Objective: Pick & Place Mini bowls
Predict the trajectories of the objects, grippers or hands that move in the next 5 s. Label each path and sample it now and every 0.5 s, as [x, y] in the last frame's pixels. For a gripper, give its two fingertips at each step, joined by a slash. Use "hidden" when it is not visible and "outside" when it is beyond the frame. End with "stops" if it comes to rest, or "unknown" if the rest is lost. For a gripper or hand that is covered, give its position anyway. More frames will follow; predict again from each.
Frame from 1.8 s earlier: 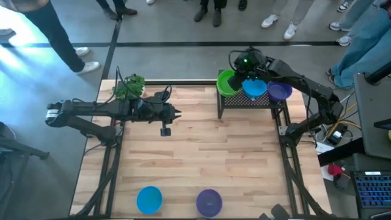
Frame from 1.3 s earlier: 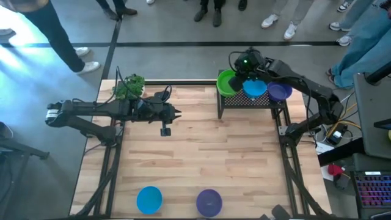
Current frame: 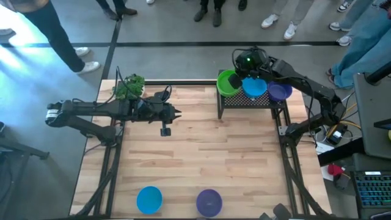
blue bowl: [149, 200] [149, 200] [149, 200] [149, 200] [149, 200] [149, 200] [153, 196] [157, 193] [165, 185] [186, 157] [201, 143]
robot's left gripper: [181, 112]/[181, 115] [181, 112]/[181, 115] [176, 123]/[175, 125] [161, 161]/[160, 164] [158, 183]/[157, 185] [157, 189]/[156, 191] [156, 189]/[154, 191] [154, 190]/[154, 190] [172, 172]/[172, 172] [189, 136]/[189, 136] [204, 132]/[204, 132]
robot's right gripper: [235, 69]/[237, 67] [236, 72]/[238, 71] [239, 81]/[240, 79] [237, 116]/[237, 114] [236, 124]/[236, 122] stops

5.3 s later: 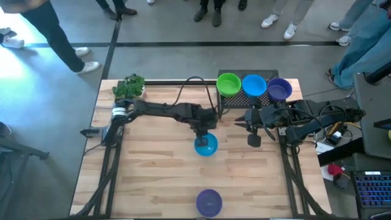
blue bowl: [206, 144] [206, 145] [207, 145] [207, 145] [207, 145] [207, 145] [207, 145] [208, 145] [209, 144] [212, 142] [215, 139]
robot's left gripper: [206, 134]/[206, 134] [207, 135]/[207, 135] [207, 134]/[207, 135] [209, 128]/[209, 130] [198, 115]/[198, 117] [186, 117]/[186, 119] stops
robot's right gripper: [235, 124]/[235, 121] [235, 124]/[235, 121] [235, 124]/[235, 121] [235, 124]/[235, 121] [235, 128]/[235, 126] [226, 132]/[226, 130] [219, 137]/[220, 132] [216, 139]/[218, 135] [216, 139]/[218, 135] [216, 141]/[217, 138] [216, 141]/[216, 140]

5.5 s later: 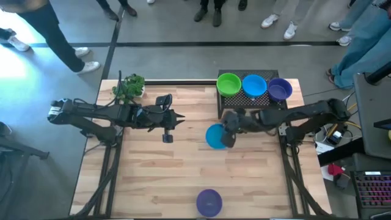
blue bowl: [218, 136] [232, 110] [245, 89] [254, 81] [254, 83] [252, 85] stops
robot's left gripper: [184, 116]/[184, 119] [184, 116]/[184, 119] [184, 116]/[184, 119] [186, 107]/[187, 109] [184, 99]/[186, 102] [184, 100]/[186, 102] [184, 100]/[186, 102] [187, 105]/[187, 108] [188, 121]/[188, 124] [184, 144]/[183, 147] [178, 160]/[177, 163]
robot's right gripper: [220, 126]/[220, 126] [234, 102]/[234, 102] [254, 79]/[254, 79] [262, 74]/[262, 74] [262, 77]/[262, 77] [260, 79]/[260, 79] [258, 78]/[261, 76] [259, 80]/[262, 78] [254, 99]/[255, 98] [243, 134]/[243, 134] [233, 173]/[233, 173]

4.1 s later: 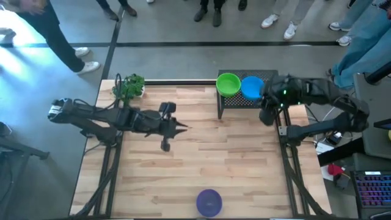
purple bowl: [209, 203] [209, 203] [209, 203] [209, 203] [209, 203] [209, 203] [209, 202] [210, 202] [213, 203] [224, 180] [236, 151]
robot's left gripper: [187, 126]/[187, 129] [183, 146]/[182, 149] [177, 163]/[175, 166] [169, 175]/[168, 178] [164, 183]/[162, 185] [164, 183]/[162, 186] [164, 183]/[162, 186] [164, 183]/[162, 186] [163, 183]/[162, 186] [167, 177]/[165, 180] [172, 165]/[171, 168]
robot's right gripper: [253, 104]/[253, 104] [241, 142]/[241, 142] [230, 178]/[230, 178] [215, 193]/[215, 193] [212, 196]/[212, 194] [212, 194]/[212, 189] [213, 190]/[213, 186] [212, 191]/[212, 186] [213, 191]/[213, 190] [213, 184]/[213, 183] [227, 145]/[227, 145]

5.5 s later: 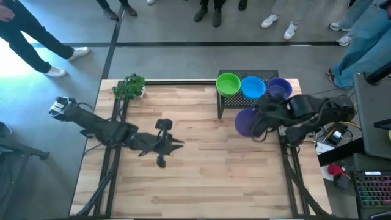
purple bowl: [249, 122] [267, 101] [276, 90] [279, 88] stops
robot's left gripper: [184, 143]/[183, 145] [187, 133]/[187, 136] stops
robot's right gripper: [254, 114]/[254, 114] [273, 95]/[273, 95] [286, 84]/[286, 84] [294, 81]/[295, 81] [294, 83]/[294, 83] [293, 84]/[293, 84] [291, 85]/[291, 85] stops

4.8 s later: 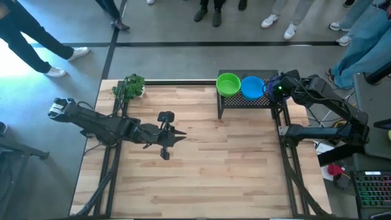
robot's left gripper: [186, 133]/[186, 136] [186, 133]/[186, 136] [183, 126]/[183, 126] [176, 126]/[176, 126] [172, 128]/[172, 128] [167, 121]/[167, 121] [149, 115]/[149, 115] [140, 114]/[140, 114] [131, 111]/[131, 111] [128, 111]/[128, 111] [138, 115]/[138, 115]
robot's right gripper: [289, 84]/[293, 83] [287, 86]/[290, 85] [276, 94]/[276, 94] [258, 117]/[258, 117] [261, 141]/[261, 141] [274, 135]/[274, 135] [279, 131]/[279, 131] [284, 127]/[284, 127] [292, 119]/[292, 119] [290, 120]/[290, 120] [282, 125]/[281, 125]

